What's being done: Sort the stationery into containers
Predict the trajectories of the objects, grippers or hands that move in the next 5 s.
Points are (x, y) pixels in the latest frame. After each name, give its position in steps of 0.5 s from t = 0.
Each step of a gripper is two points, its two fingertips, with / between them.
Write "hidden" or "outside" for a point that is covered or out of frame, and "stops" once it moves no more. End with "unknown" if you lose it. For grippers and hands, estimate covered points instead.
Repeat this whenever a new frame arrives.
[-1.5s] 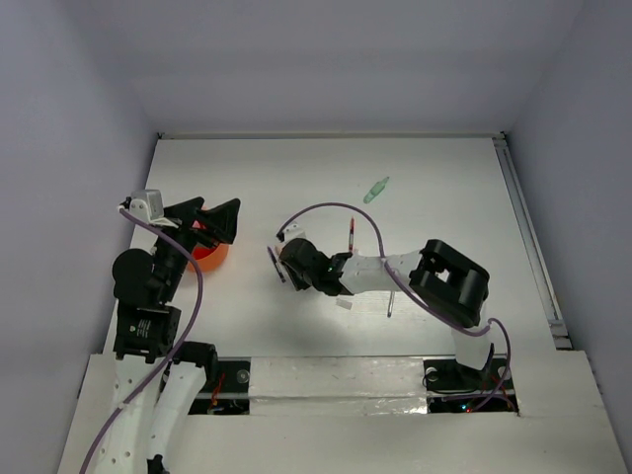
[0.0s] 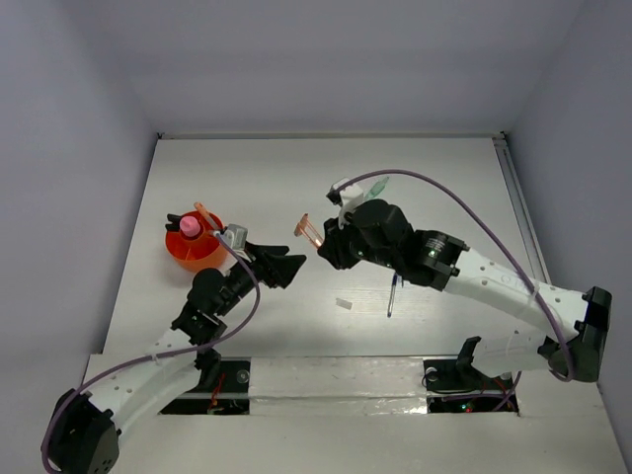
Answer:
orange highlighter: (301, 224) (303, 232) (304, 240) (303, 241) (305, 243) (307, 244) (307, 244) (307, 245) (307, 247) (303, 248) (291, 225)
translucent orange cap: (312, 234) (315, 241) (318, 249) (317, 251) (315, 243) (312, 236) (310, 234) (309, 237) (309, 244) (304, 243) (290, 219)
robot's left gripper: (288, 246)/(303, 254) (297, 242)/(313, 253) (305, 244)/(314, 250) (309, 247)/(312, 249) (309, 252)/(312, 254) (310, 253)/(313, 256) (309, 253)/(312, 255) (308, 256)/(311, 258) (308, 253)/(311, 255) (305, 255)/(309, 257) (295, 215)/(298, 216)
robot's right gripper: (320, 248)/(326, 243) (326, 259)/(331, 254) (326, 263)/(331, 259) (326, 262)/(332, 258) (330, 236)/(337, 231) (319, 215)/(325, 211) (313, 212)/(319, 208) (308, 218)/(314, 214) (309, 234)/(314, 230) (303, 239)/(308, 235) (315, 316)/(315, 316)

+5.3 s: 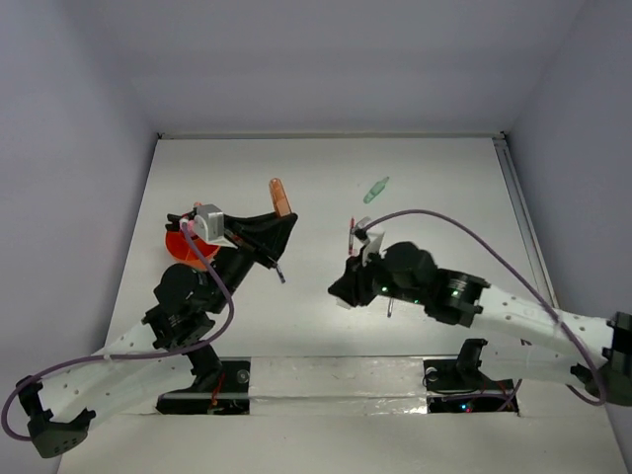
orange highlighter: (281, 201) (324, 253) (322, 257) (322, 256) (324, 258) (328, 252) (302, 239) hidden hidden hidden hidden
translucent orange cap: (278, 194) (324, 246) (321, 250) (321, 249) (324, 252) (329, 245) (302, 233) hidden hidden hidden hidden
robot's left gripper: (293, 211)/(296, 213) (331, 266)/(332, 269) (329, 267)/(330, 270) (330, 266)/(331, 269) (331, 267)/(332, 270) (321, 240)/(333, 252) (256, 217)/(281, 231) (187, 216)/(224, 218) (176, 223)/(217, 221) (182, 218)/(223, 219) (184, 216)/(225, 219)
robot's right gripper: (329, 287)/(334, 283) (329, 247)/(338, 213) (311, 238)/(316, 222) (312, 240)/(312, 236) (316, 249)/(316, 246) (325, 237)/(327, 234) (313, 211)/(316, 210) (226, 210)/(229, 208) (203, 224)/(205, 221) (196, 227)/(199, 224) (196, 230)/(201, 224)

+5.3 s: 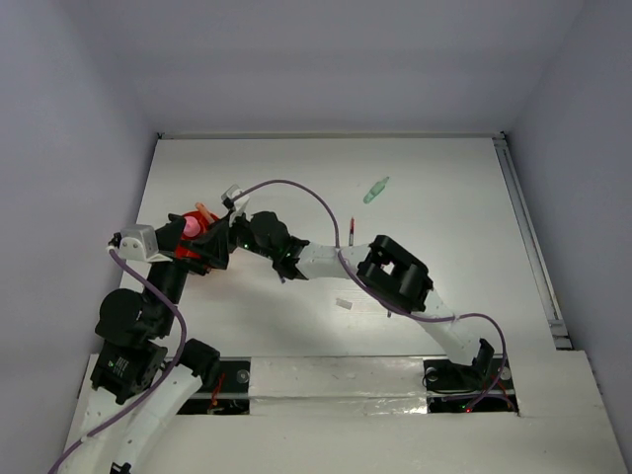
green highlighter: (376, 190) hidden hidden hidden hidden hidden (373, 194) (350, 215) (337, 227) (336, 226) (333, 213)
translucent green cap: (377, 189) hidden hidden hidden hidden hidden (375, 201) (354, 223) (342, 236) (343, 236) (342, 223)
robot's left gripper: (185, 216)/(226, 219) (186, 216)/(227, 220) (191, 216)/(231, 221) (192, 216)/(232, 222) (195, 215)/(235, 223) (227, 211)/(262, 218) (281, 222)/(304, 225) (326, 215)/(334, 216) (334, 210)/(338, 210) (337, 209)/(339, 210) (305, 206)/(324, 216)
robot's right gripper: (198, 234)/(207, 225) (257, 189)/(257, 189) (368, 196)/(396, 198) (361, 197)/(382, 198) (370, 197)/(376, 197) (387, 203)/(394, 204) (369, 221)/(376, 220) (346, 247)/(352, 245) (343, 254)/(348, 251) (345, 257)/(350, 253) (343, 239)/(350, 236)

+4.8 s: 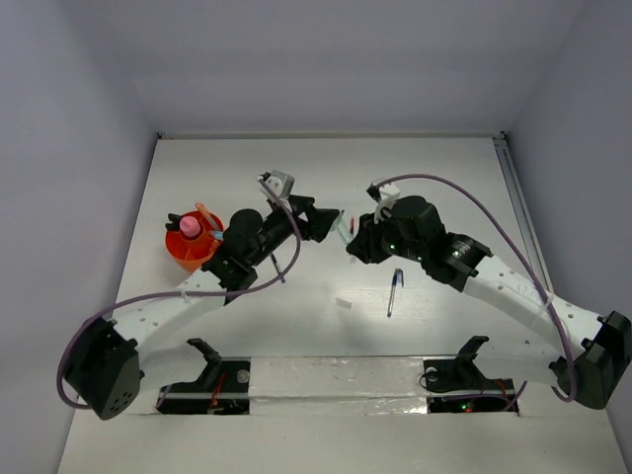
green highlighter: (338, 221) (327, 216) (317, 220) (314, 223) (314, 225) (317, 232) (320, 239) (318, 239) (319, 239) (320, 234) (323, 236)
translucent green cap: (345, 233) (336, 226) (328, 230) (327, 229) (328, 227) (326, 228) (324, 230) (321, 232) (322, 232) (321, 226) (324, 227)
robot's left gripper: (315, 199)/(337, 209) (296, 227)/(311, 237) (307, 228)/(317, 236) (315, 228)/(318, 231) (313, 232)/(316, 235) (317, 244)/(320, 247) (317, 249)/(320, 252) (316, 246)/(319, 249) (319, 247)/(322, 249) (320, 239)/(322, 241) (326, 248)/(328, 251)
robot's right gripper: (346, 247)/(352, 244) (339, 234)/(344, 231) (333, 245)/(338, 242) (333, 247)/(337, 244) (339, 232)/(345, 229) (336, 210)/(342, 207) (329, 205)/(335, 201) (325, 216)/(331, 213) (324, 225)/(329, 222) (335, 228)/(352, 213) (325, 224)/(328, 211)

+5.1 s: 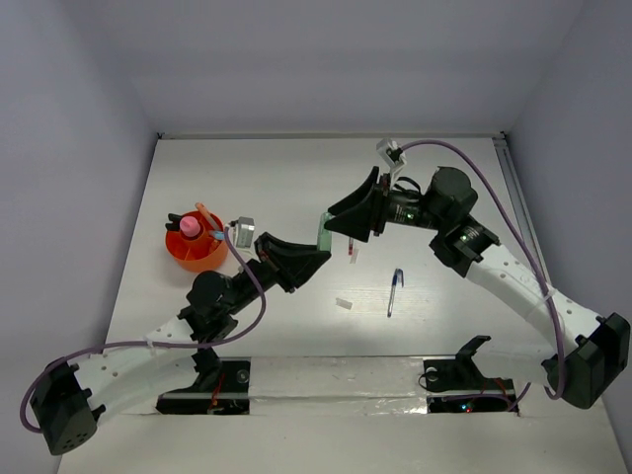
green highlighter: (324, 236) (328, 235) (330, 239) (331, 247) (334, 252) (328, 243) (312, 219) (232, 237) (202, 228) hidden hidden
translucent green cap: (325, 227) (329, 226) (330, 231) (331, 240) (336, 245) (331, 236) (313, 210) (230, 230) (201, 224) hidden hidden
robot's left gripper: (327, 248)/(329, 251) (332, 247)/(333, 250) (335, 249)/(336, 252) (332, 255)/(334, 257) (333, 262)/(335, 265) (327, 245)/(334, 252) (184, 213)/(203, 229) (183, 222)/(222, 223) (170, 219)/(211, 217) (175, 215)/(216, 217) (174, 214)/(216, 216)
robot's right gripper: (324, 224)/(327, 211) (322, 222)/(323, 217) (322, 230)/(322, 227) (325, 239)/(325, 235) (329, 249)/(329, 246) (327, 247)/(327, 245) (307, 206)/(309, 204) (220, 223)/(222, 221) (193, 226)/(195, 223) (194, 232)/(196, 229) (198, 230)/(201, 227)

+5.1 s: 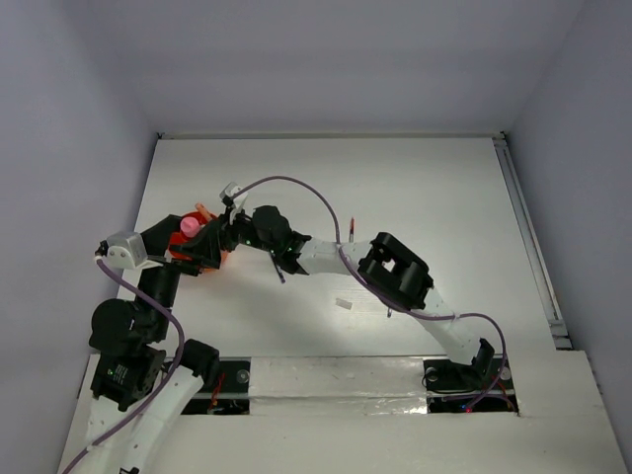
blue ballpoint pen: (392, 293) (392, 293) (392, 293) (392, 293) (392, 293) (392, 293) (392, 293) (391, 292) (376, 259) (358, 238) (344, 238)
robot's left gripper: (174, 214)/(216, 216) (173, 212)/(216, 215) (174, 211)/(216, 213) (198, 206)/(236, 210) (212, 210)/(247, 217) (259, 222)/(281, 234) (267, 227)/(286, 231) (276, 230)/(290, 236) (322, 260)/(330, 265) (339, 257)/(345, 260) (346, 253)/(350, 256)
robot's right gripper: (201, 231)/(203, 228) (205, 233)/(210, 227) (204, 236)/(218, 218) (278, 231)/(278, 231) (337, 247)/(352, 243) (388, 279)/(402, 280) (391, 291)/(398, 292) (391, 290)/(392, 290) (377, 250)/(378, 250) (355, 233)/(357, 233) (342, 238)/(343, 238)

